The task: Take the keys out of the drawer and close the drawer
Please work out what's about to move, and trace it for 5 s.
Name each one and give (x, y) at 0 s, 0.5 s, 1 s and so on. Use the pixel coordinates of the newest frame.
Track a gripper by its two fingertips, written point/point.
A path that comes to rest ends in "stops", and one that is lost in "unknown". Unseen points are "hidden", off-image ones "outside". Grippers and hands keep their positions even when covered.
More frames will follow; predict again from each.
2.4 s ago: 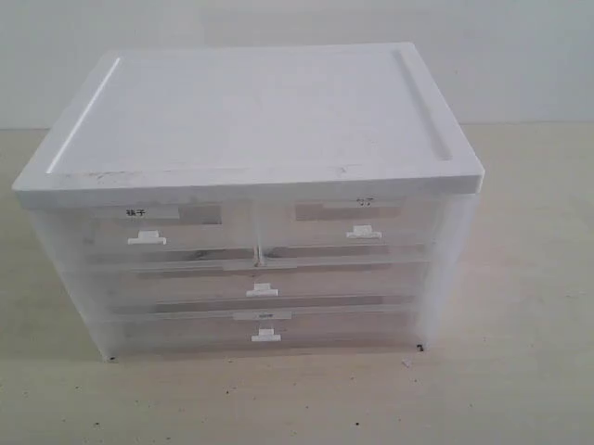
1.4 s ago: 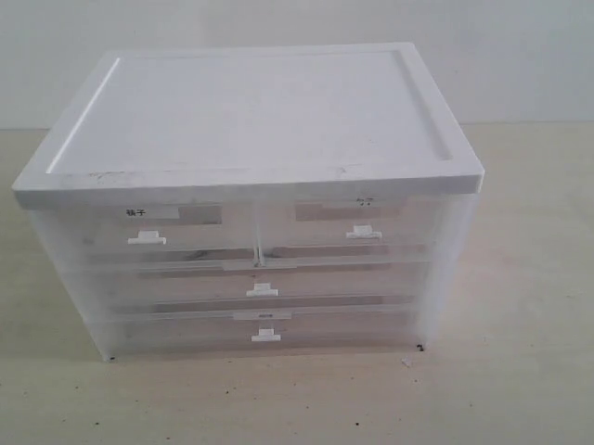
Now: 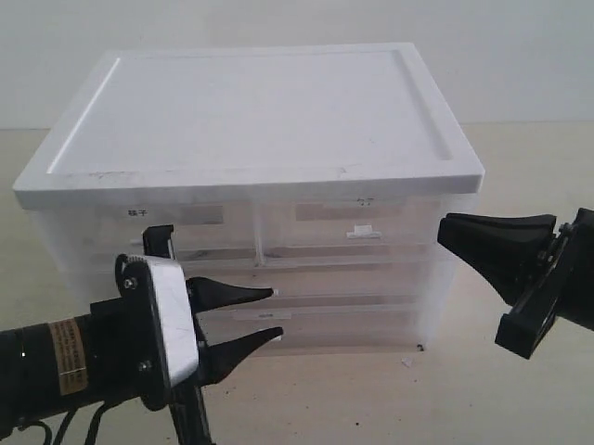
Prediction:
bunch of keys with blue fob: (236, 253) (236, 253) (236, 253) (236, 254) (236, 256) (234, 266) (234, 270) (234, 270) (234, 270) (234, 270) (233, 281)
wide translucent drawer: (257, 261) (257, 261) (257, 261) (257, 263) (257, 265) (258, 283) (259, 289) (259, 289) (259, 289) (259, 289) (259, 300)
robot's left gripper: (267, 295)/(275, 328) (268, 280)/(272, 319) (265, 292)/(266, 323) (265, 279)/(267, 302) (267, 298)/(267, 303) (283, 369)/(283, 374) (308, 398)/(310, 410) (320, 354)/(346, 409) (276, 273)/(301, 327) (274, 287)/(290, 346) (277, 304)/(279, 315)

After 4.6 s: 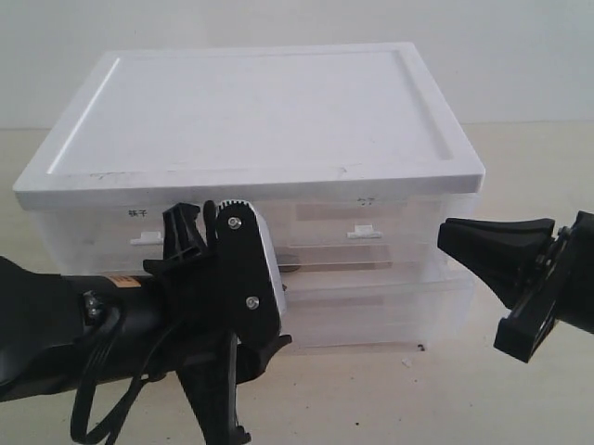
bunch of keys with blue fob: (234, 270) (233, 284) (233, 299) (232, 311) (232, 310) (232, 310) (231, 298) (229, 284) (229, 284) (229, 284) hidden
wide translucent drawer: (259, 289) (260, 302) (260, 316) (261, 327) (261, 325) (261, 324) (258, 313) (254, 299) stops
robot's left gripper: (272, 285)/(288, 342) (278, 307)/(280, 317) (271, 344)/(272, 353) (272, 377)/(273, 387) (268, 321)/(283, 405) (227, 250)/(272, 299) (248, 268)/(295, 305) (220, 257)/(271, 274) (217, 249)/(251, 264) (225, 231)/(242, 243) (281, 272)/(309, 351)

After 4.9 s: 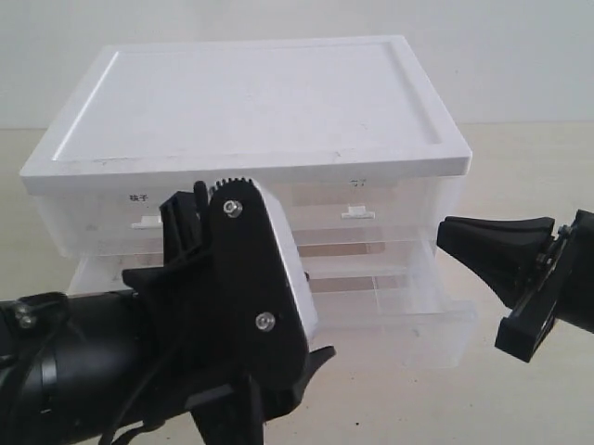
bunch of keys with blue fob: hidden (229, 284) (228, 291) (222, 329) (221, 337) (221, 337) (221, 337) (221, 340) (210, 334) (199, 327) (204, 351)
wide translucent drawer: (254, 299) (254, 299) (254, 306) (250, 346) (249, 354) (249, 354) (249, 354) (249, 357) (250, 359) (250, 361) (251, 370)
white plastic drawer cabinet: (251, 187) (251, 187) (249, 190) (243, 203) stops
robot's left gripper: (302, 279)/(327, 346) (260, 311)/(268, 342) (266, 320)/(271, 336) (253, 393)/(254, 405) (255, 402)/(257, 415) (208, 298)/(260, 384) (189, 306)/(258, 337) (186, 316)/(250, 342) (177, 315)/(240, 339) (215, 328)/(226, 335) (237, 318)/(242, 321)

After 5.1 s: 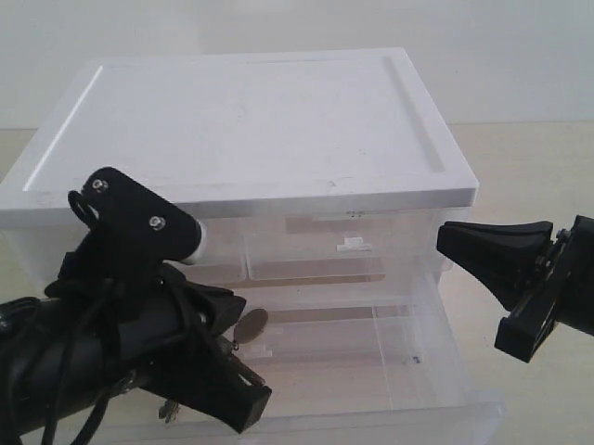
bunch of keys with blue fob: (206, 357) (204, 352) (226, 352) (231, 319) (248, 306) (238, 359) (219, 428) (216, 393) (212, 337) (213, 316) (227, 371)
wide translucent drawer: (251, 373) (251, 373) (253, 376) (253, 375) (253, 375) (243, 365) (230, 354) (230, 322) (233, 291) (236, 280) (236, 280)
robot's left gripper: (236, 303)/(240, 307) (173, 318)/(233, 353) (214, 354)/(241, 373) (218, 306)/(232, 316) (222, 266)/(235, 277) outside outside (212, 375)/(223, 392) (189, 324)/(200, 337) (192, 302)/(203, 314) (218, 362)/(227, 377)

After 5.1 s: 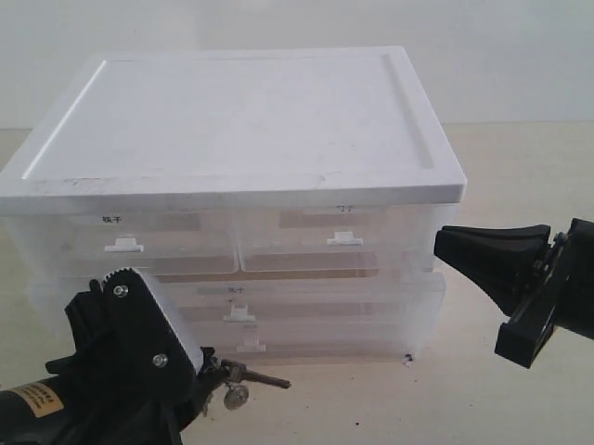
bunch of keys with blue fob: (230, 382) (225, 403) stops
wide translucent drawer: (236, 280) (236, 280) (236, 280) (239, 264) stops
robot's left gripper: (217, 364)/(227, 381) (212, 368)/(232, 400) (209, 315)/(213, 319) (214, 301)/(218, 304) (236, 305)/(240, 309) outside outside outside outside outside outside
robot's right gripper: (434, 237)/(434, 237) (434, 238)/(434, 238) (433, 240)/(433, 240) (433, 239)/(433, 239) (432, 233)/(432, 233) outside outside stops

